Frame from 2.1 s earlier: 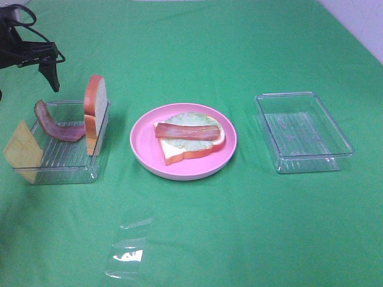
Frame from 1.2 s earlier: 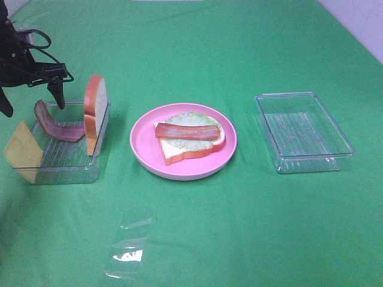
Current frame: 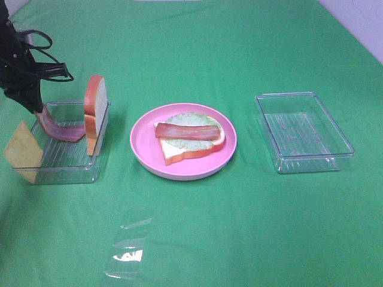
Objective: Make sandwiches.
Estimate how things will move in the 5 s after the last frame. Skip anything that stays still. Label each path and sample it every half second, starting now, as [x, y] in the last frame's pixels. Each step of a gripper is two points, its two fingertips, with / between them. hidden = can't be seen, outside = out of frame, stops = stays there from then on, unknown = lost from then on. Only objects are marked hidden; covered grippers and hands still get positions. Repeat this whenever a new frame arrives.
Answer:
bacon strip: [57, 129] [59, 126] [64, 95] [87, 50] [137, 34] [195, 34] [226, 101] [210, 132] [205, 131] [203, 136] [203, 136]
black gripper: [34, 114]/[41, 112] [35, 111]/[42, 110] [44, 75]/[51, 74] [60, 36]/[66, 35] outside [189, 7]/[195, 5] [220, 79]/[228, 78] [194, 107]/[200, 107] [175, 108]/[184, 108] [161, 99]/[190, 104] [145, 62]/[197, 70]

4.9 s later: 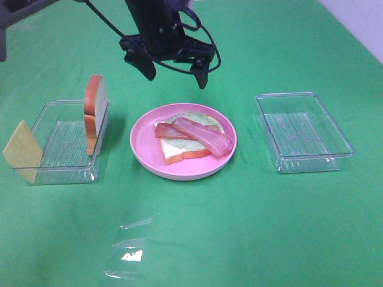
yellow cheese slice: [24, 151] [24, 151] [24, 151] [24, 151] [24, 151] [24, 151] [26, 153] [27, 153] [44, 87] [84, 21] [200, 70]
black gripper: [151, 80]/[202, 88] [127, 13]/[182, 19] [41, 41]/[100, 48] [0, 90]/[46, 92] [0, 125]/[47, 124] [0, 147]/[56, 151] [13, 146]/[32, 150] [18, 146]/[26, 151] [30, 77]/[40, 83] [66, 8]/[78, 14] [186, 64]/[196, 68]

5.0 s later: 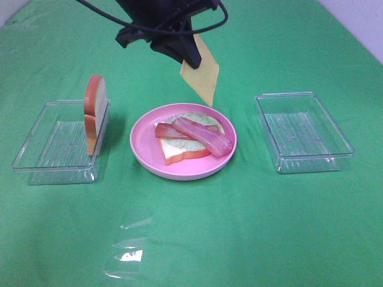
yellow cheese slice: [200, 70] [197, 101] [194, 132] [194, 136] stops
black gripper: [186, 64]/[196, 68] [173, 93]/[198, 94] [160, 121]/[200, 120] [164, 66]/[215, 61] outside outside outside [63, 114]/[121, 114] [62, 109]/[119, 111] [72, 110]/[106, 110] [74, 104]/[96, 106]

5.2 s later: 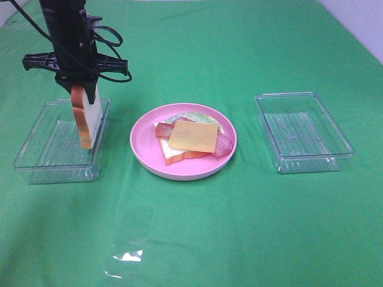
white bread slice: [87, 110] [104, 86] [120, 62] [177, 94] [193, 115] [191, 122] [187, 126] [183, 130] stops
black gripper: [74, 100]/[92, 104] [85, 74]/[107, 79] [97, 48]/[121, 54] [152, 82]/[177, 86] [168, 105]/[192, 108] [135, 99]/[167, 102] [81, 80]/[128, 85] [27, 62]/[88, 68] outside outside outside

